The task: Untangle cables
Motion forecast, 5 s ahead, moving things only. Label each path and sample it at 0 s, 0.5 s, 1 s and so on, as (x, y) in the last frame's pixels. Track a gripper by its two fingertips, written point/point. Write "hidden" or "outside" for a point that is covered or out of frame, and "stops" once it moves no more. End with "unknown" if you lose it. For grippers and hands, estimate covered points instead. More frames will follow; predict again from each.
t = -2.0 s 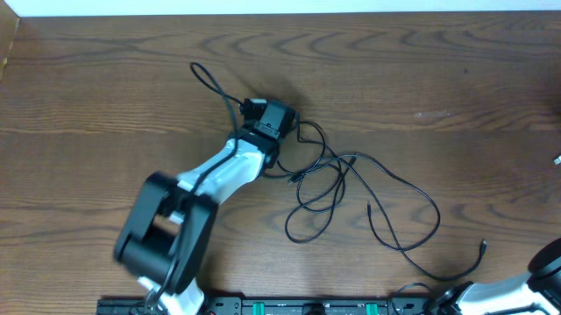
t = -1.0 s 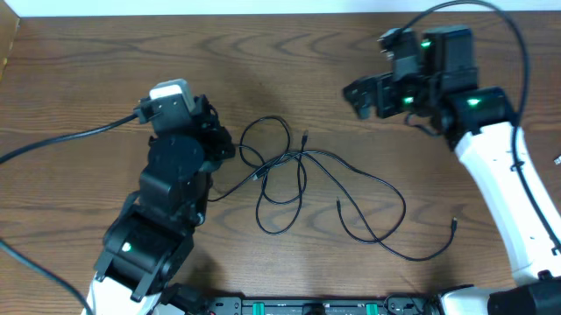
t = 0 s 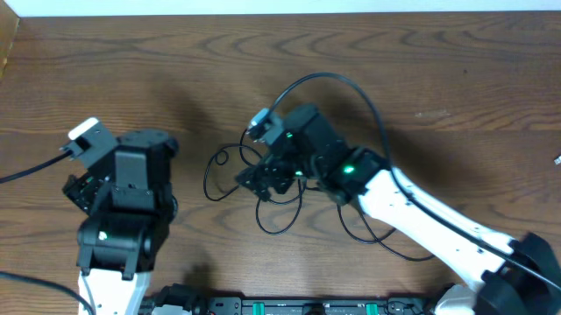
black USB cable: (307, 179) (307, 179) (307, 179) (307, 179) (310, 177) (344, 147) (342, 141) (341, 141) (340, 142) (335, 143) (322, 152)
black USB cable: (317, 191) (317, 191) (317, 191) (317, 191) (319, 186) (335, 147) (333, 138) (331, 138) (331, 138) (323, 144) (308, 154)
robot's left gripper: (77, 175)/(120, 143) (84, 182)/(124, 152) (93, 180)/(133, 152) (94, 180)/(133, 152) (95, 180)/(135, 152) (133, 173)/(171, 149) (209, 143)/(243, 133) (246, 122)/(276, 121) (236, 113)/(259, 95) (247, 123)/(267, 97) (260, 127)/(271, 115)
robot's right gripper: (235, 178)/(261, 147) (199, 206)/(224, 177) (190, 205)/(212, 182) (201, 187)/(201, 187) (217, 164)/(217, 164) (279, 40)/(279, 40) outside outside (289, 0)/(289, 0) (262, 21)/(262, 21) (234, 45)/(234, 45)

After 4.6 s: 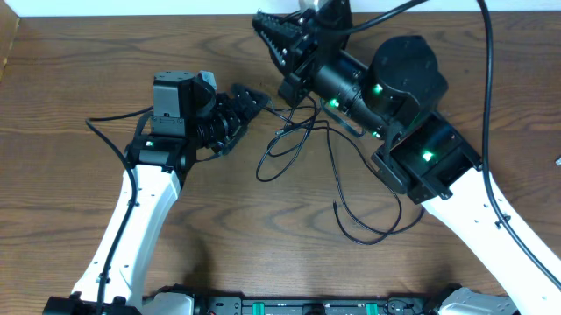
black USB cable: (333, 144) (319, 154) (295, 166) (261, 170) (249, 173) (242, 178) stops
black USB cable: (321, 145) (305, 156) (294, 152) (291, 144) (340, 150) (399, 172) (433, 190) (421, 171) (438, 166) (467, 170) (496, 173)
robot's left gripper: (247, 124)/(268, 98) (262, 129)/(267, 124) (236, 141)/(237, 140) (173, 158)/(174, 157) (144, 163)/(145, 162) (116, 174)/(117, 173) (115, 174)/(116, 173) (115, 174)/(116, 173) (115, 174)/(116, 173) (120, 167)/(121, 165) (125, 166)/(126, 164)
robot's right gripper: (258, 25)/(258, 25) (236, 40)/(236, 40) (249, 18)/(249, 18) outside outside outside outside outside outside outside outside

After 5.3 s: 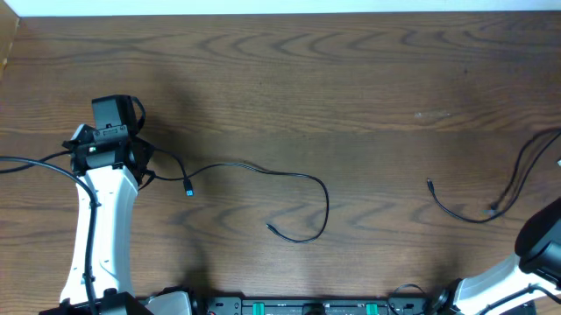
black USB cable: (513, 175) (513, 175) (513, 175) (513, 175) (513, 175) (513, 175) (513, 175) (513, 175) (505, 175) (500, 172) (497, 169)
robot's right gripper: outside (520, 57)/outside (474, 114)/(522, 125) (472, 130)/(517, 149) (478, 148)/(521, 170) (473, 164)/(514, 186) (499, 175)/(541, 198) (480, 172)/(517, 192) (485, 170)/(506, 182) (492, 174)/(500, 179) (497, 174)/(497, 174)

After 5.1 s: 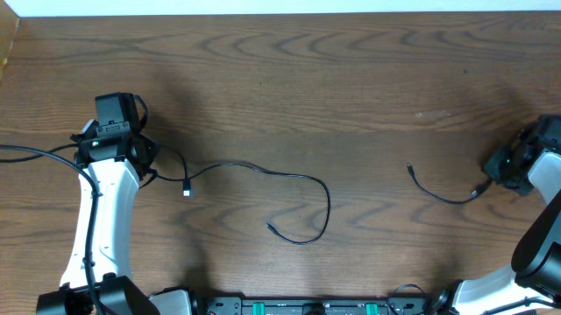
black USB cable: (245, 180) (245, 180) (245, 180) (245, 180) (245, 180) (247, 180) (257, 179) (271, 178) (286, 178) (290, 175) (300, 166)
black USB cable: (496, 168) (500, 133) (530, 96) (536, 94) (513, 107) stops
robot's left gripper: (132, 164)/(133, 162) (132, 163)/(133, 162) (132, 163)/(133, 161) (132, 163)/(133, 161) (132, 163)/(133, 161) (137, 160)/(138, 159) (160, 147)/(161, 145) (185, 131)/(185, 130) (210, 126)/(209, 125) (210, 126)/(210, 124) (175, 167)/(183, 135)
robot's right gripper: (496, 170)/(496, 170) (500, 126)/(500, 126) outside outside outside (445, 68)/(480, 72) (307, 112)/(331, 86) (237, 152)/(249, 119) (225, 157)/(238, 122) (237, 133)/(237, 133) (257, 102)/(257, 102)

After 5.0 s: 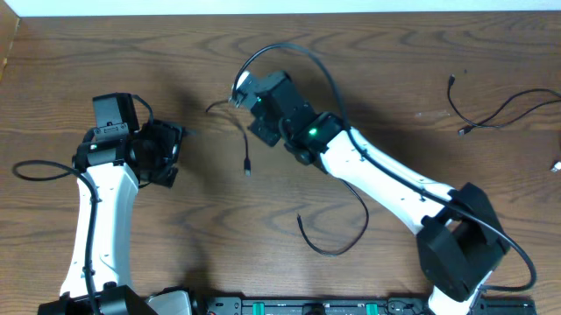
black USB cable: (300, 166) (326, 92) (448, 103) (515, 109) (518, 109) (515, 107) (512, 105) (514, 101) (517, 94) stops
robot's left gripper: (175, 167)/(183, 135) (162, 190)/(178, 158) (161, 191)/(180, 161) (160, 187)/(179, 158) (160, 187)/(179, 158) (160, 187)/(179, 158) (159, 185)/(179, 156) (156, 188)/(181, 152) (145, 177)/(174, 146) (160, 144)/(202, 129) (156, 140)/(201, 127)
robot's right gripper: (257, 102)/(257, 102) outside outside outside outside outside outside (559, 56)/outside (510, 56)/outside (426, 98)/(477, 103) (383, 133)/(431, 135)

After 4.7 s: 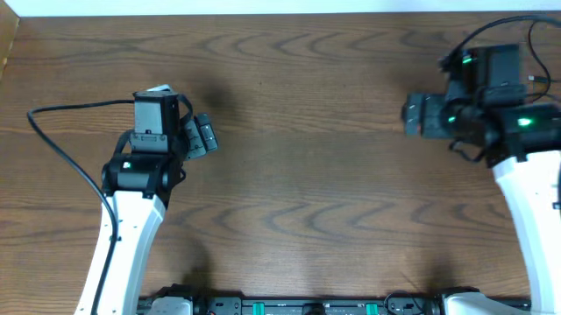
robot's left gripper: (159, 138)/(203, 126) (156, 140)/(201, 127) (156, 140)/(201, 127) (156, 140)/(201, 127) (156, 140)/(201, 127) (156, 140)/(201, 127) (156, 140)/(201, 127) (150, 143)/(196, 130) (154, 151)/(198, 138) (148, 149)/(193, 143) (146, 167)/(194, 162)
robot's right gripper: (401, 111)/(451, 113) (383, 135)/(430, 137) stops

